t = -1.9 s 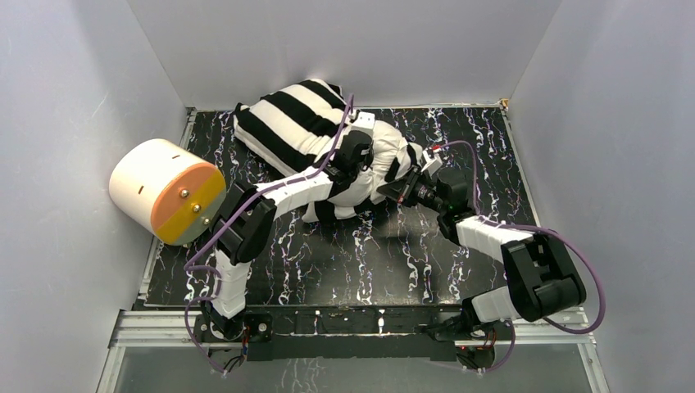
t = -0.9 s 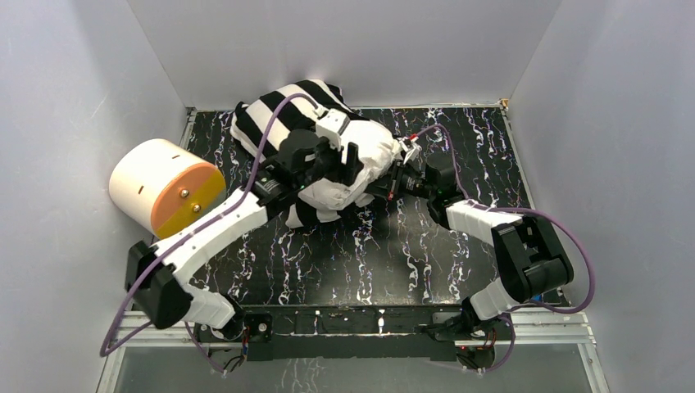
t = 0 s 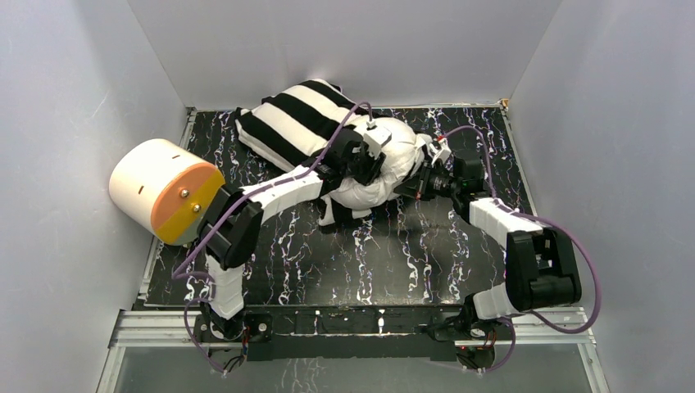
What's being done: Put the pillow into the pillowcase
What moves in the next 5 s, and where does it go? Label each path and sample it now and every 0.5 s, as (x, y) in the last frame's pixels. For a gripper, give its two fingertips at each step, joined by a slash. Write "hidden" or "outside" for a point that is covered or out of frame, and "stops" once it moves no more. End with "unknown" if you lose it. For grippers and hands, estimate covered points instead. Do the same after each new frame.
robot's left gripper: (369, 167)/(377, 174) (379, 157)/(386, 161) (382, 167)/(389, 170) (388, 173)/(394, 176) stops
robot's right gripper: (393, 189)/(393, 189) (398, 175)/(398, 175) (413, 184)/(413, 184) (408, 203)/(412, 207) (414, 201)/(417, 207) (408, 197)/(411, 202) (409, 195)/(411, 201) (407, 194)/(409, 199) (406, 197)/(410, 204) (405, 195)/(409, 202) (415, 193)/(419, 201)

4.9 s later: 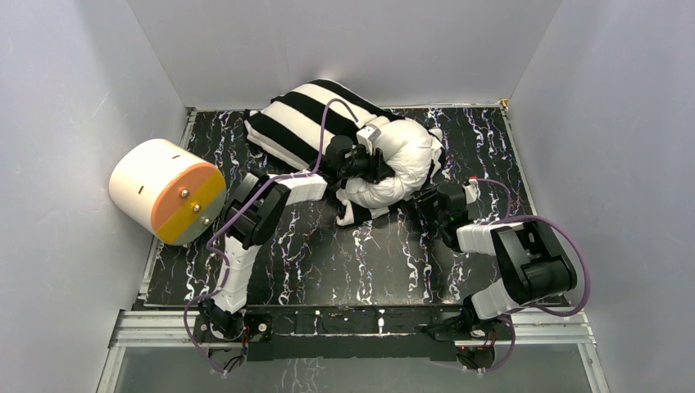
robot's left gripper: (386, 172)/(392, 176) (385, 173)/(392, 177) (385, 173)/(392, 177) (385, 173)/(392, 177) (365, 168)/(380, 177) (368, 173)/(383, 198) (373, 163)/(375, 166) (379, 158)/(381, 160) stops
robot's right gripper: (414, 192)/(419, 200) (412, 189)/(416, 196) (413, 186)/(417, 194) (410, 187)/(414, 193) (405, 187)/(405, 187) (396, 187)/(396, 187) (406, 178)/(407, 178) (412, 195)/(417, 199) (412, 181)/(414, 183) (411, 183)/(411, 185) (410, 176)/(412, 179)

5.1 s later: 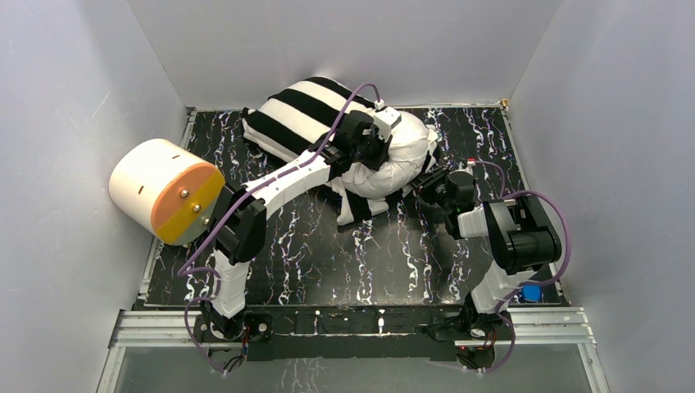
robot's left gripper: (383, 155)/(386, 157) (383, 156)/(386, 157) (381, 154)/(384, 155) (378, 151)/(381, 152) (373, 166)/(378, 167) (360, 156)/(379, 166) (357, 181)/(375, 205) (381, 178)/(382, 180) (391, 155)/(393, 157) stops
robot's right gripper: (410, 176)/(412, 179) (404, 173)/(407, 177) (400, 176)/(400, 176) (399, 175)/(399, 175) (388, 151)/(388, 151) (403, 175)/(406, 175) (416, 202)/(423, 205) (413, 205)/(422, 210) (411, 190)/(417, 197) (411, 182)/(415, 189) (413, 182)/(416, 188)

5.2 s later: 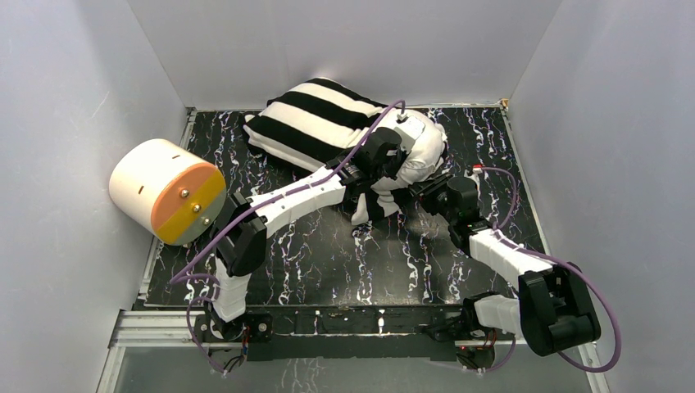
robot's left gripper: (394, 155)/(397, 157) (395, 155)/(397, 157) (395, 155)/(397, 157) (394, 159)/(396, 160) (384, 157)/(386, 158) (383, 171)/(385, 172) (373, 181)/(376, 182) (362, 194)/(380, 203) (396, 171)/(402, 175) (394, 184)/(397, 185) (391, 179)/(394, 181)
robot's right gripper: (410, 184)/(413, 189) (407, 187)/(410, 192) (407, 183)/(410, 188) (403, 181)/(406, 187) (406, 181)/(406, 181) (407, 183)/(407, 183) (400, 172)/(400, 172) (399, 176)/(399, 176) (401, 176)/(401, 176) (409, 190)/(409, 190) (404, 177)/(404, 177)

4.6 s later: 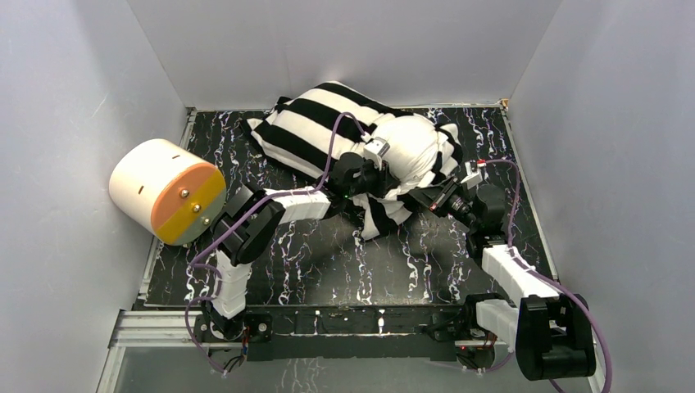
robot's left gripper: (394, 183)/(397, 185) (391, 178)/(394, 179) (377, 179)/(391, 182) (351, 178)/(367, 188) (378, 176)/(382, 178) (379, 177)/(382, 178) (352, 197)/(368, 206) (378, 141)/(393, 149) (387, 175)/(394, 179) (377, 192)/(385, 195) (380, 197)/(388, 200)
robot's right gripper: (409, 190)/(409, 190) (403, 174)/(403, 174) (401, 182)/(401, 182) (400, 177)/(400, 177) (397, 184)/(397, 184) (400, 181)/(400, 181) (397, 182)/(397, 182) (398, 182)/(398, 182) (416, 193)/(416, 193) (405, 200)/(407, 201) (435, 172)/(445, 179)

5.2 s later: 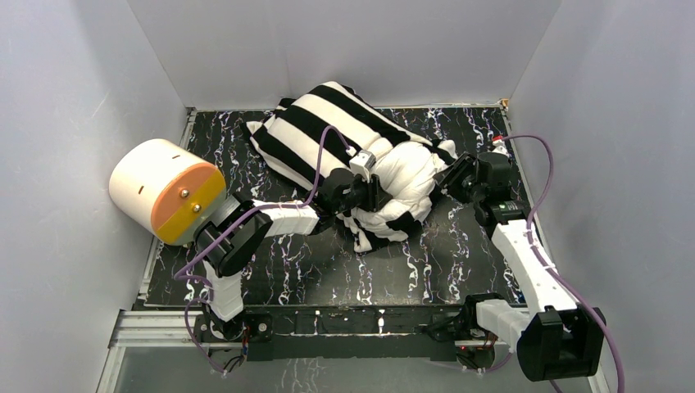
robot's left gripper: (381, 197)/(388, 200) (379, 194)/(391, 198) (404, 168)/(416, 173) (401, 178)/(410, 181) (400, 180)/(408, 183) (398, 182)/(407, 185) (397, 184)/(405, 187) (397, 185)/(405, 188) (397, 185)/(405, 188) (395, 183)/(403, 186) (419, 176)/(428, 178)
robot's right gripper: (436, 176)/(445, 183) (436, 185)/(437, 186) (438, 181)/(438, 181) (441, 172)/(441, 172) (429, 156)/(430, 157) (442, 184)/(450, 193) (435, 177)/(441, 186) (436, 189)/(440, 195) (440, 181)/(440, 181) (413, 172)/(413, 172) (439, 162)/(439, 162)

